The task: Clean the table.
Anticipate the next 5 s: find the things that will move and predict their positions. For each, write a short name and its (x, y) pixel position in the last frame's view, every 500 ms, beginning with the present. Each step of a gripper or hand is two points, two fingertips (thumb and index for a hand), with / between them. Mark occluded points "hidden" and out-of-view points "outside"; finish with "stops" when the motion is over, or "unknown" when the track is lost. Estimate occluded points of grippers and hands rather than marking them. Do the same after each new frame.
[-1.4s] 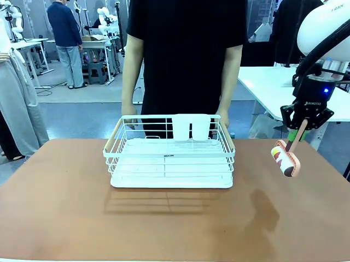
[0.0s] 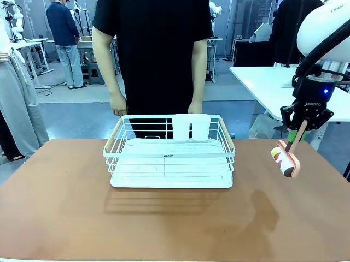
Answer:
pink lint roller: (288, 153) (288, 147) (284, 140) (283, 137) (280, 149) (277, 154) (278, 155) (278, 157) (277, 164) stops
hand on the left: (127, 114)/(124, 116) (138, 121)/(136, 125) (147, 123)/(145, 128) (144, 123)/(143, 128) (144, 123)/(143, 128) (145, 123)/(143, 128) (145, 123)/(144, 128) (145, 123)/(144, 128) (145, 123)/(144, 128) (144, 123)/(143, 128) (141, 123)/(139, 128)
hand on the right: (189, 118)/(192, 124) (195, 119)/(198, 125) (199, 120)/(202, 126) (199, 120)/(202, 126) (199, 120)/(202, 126) (199, 120)/(202, 126) (199, 120)/(202, 126) (199, 120)/(202, 126) (199, 120)/(202, 126) (198, 119)/(200, 125) (194, 119)/(196, 125)
robot's right gripper: (298, 140)/(291, 140) (298, 134)/(291, 132) (290, 130)/(287, 126) (288, 131)/(288, 127) (284, 145)/(284, 141) (282, 150)/(281, 145) (285, 154)/(282, 139) (294, 150)/(288, 129) (314, 134)/(302, 112) (319, 134)/(305, 112) (319, 133)/(305, 111)

